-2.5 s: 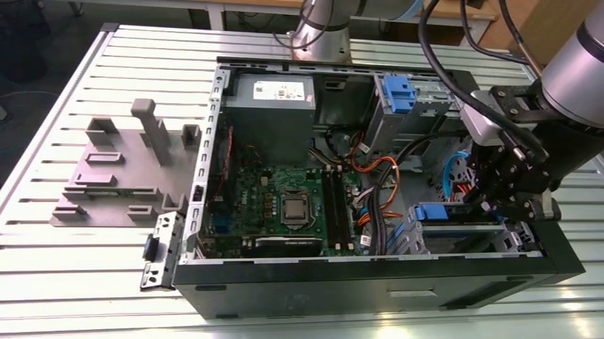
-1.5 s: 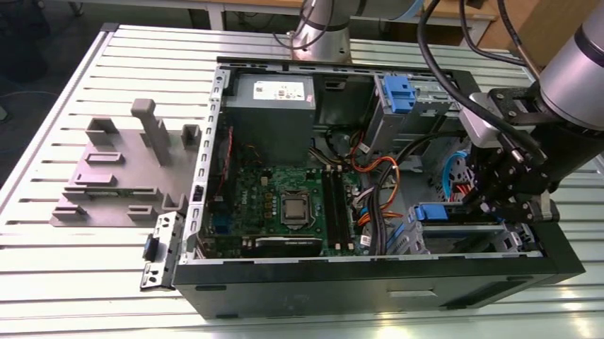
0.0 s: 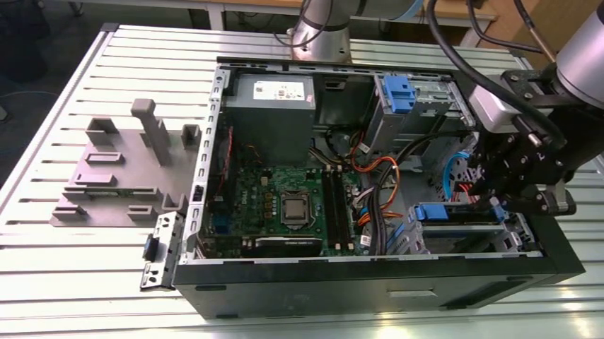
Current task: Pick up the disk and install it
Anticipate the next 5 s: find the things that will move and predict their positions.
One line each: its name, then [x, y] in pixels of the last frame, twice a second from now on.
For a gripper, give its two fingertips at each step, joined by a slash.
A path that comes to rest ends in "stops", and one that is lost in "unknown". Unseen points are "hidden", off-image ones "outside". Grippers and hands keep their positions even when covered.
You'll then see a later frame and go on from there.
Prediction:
gripper: [476, 194]/[482, 205] [478, 197]/[481, 201] [480, 199]/[480, 199] [479, 199]/[480, 199] [479, 199]/[480, 199] [477, 199]/[477, 199] [472, 199]/[472, 199] [472, 199]/[472, 199] stops

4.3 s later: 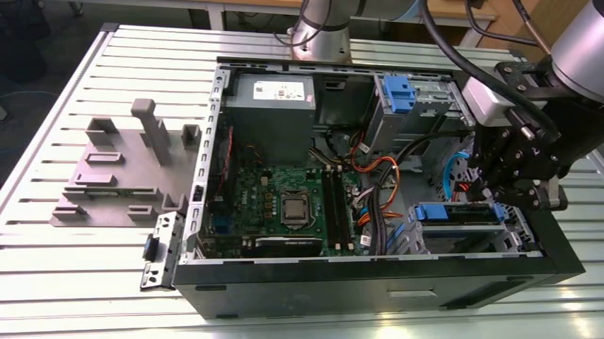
gripper: [474, 195]/[474, 196] [474, 194]/[474, 195] [474, 194]/[474, 195] [474, 193]/[474, 194] [475, 192]/[475, 192] [475, 190]/[476, 191] [475, 188]/[475, 188] [476, 185]/[476, 185] [475, 182]/[475, 182] [475, 178]/[475, 179] [477, 172]/[477, 173]

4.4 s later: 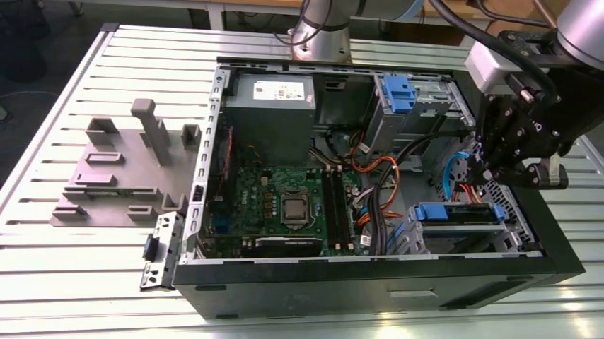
gripper: [475, 179]/[475, 180] [476, 174]/[476, 174] [478, 167]/[479, 167] [477, 160]/[477, 161] [474, 154]/[474, 154] [473, 151]/[473, 152] [470, 148]/[473, 155] [469, 151]/[473, 160] [467, 156]/[472, 164] [466, 159]/[470, 168] [466, 162]/[469, 168]

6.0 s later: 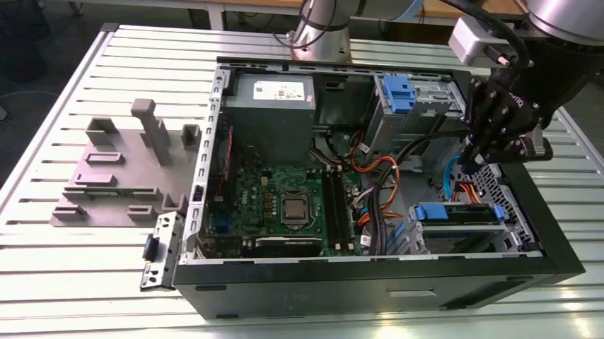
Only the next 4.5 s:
gripper: [466, 164]/[468, 168] [463, 165]/[465, 169] [461, 166]/[462, 170] [459, 168]/[460, 172] [459, 175]/[461, 179] [460, 182]/[462, 186] [459, 187]/[461, 191] [459, 191]/[461, 196] stops

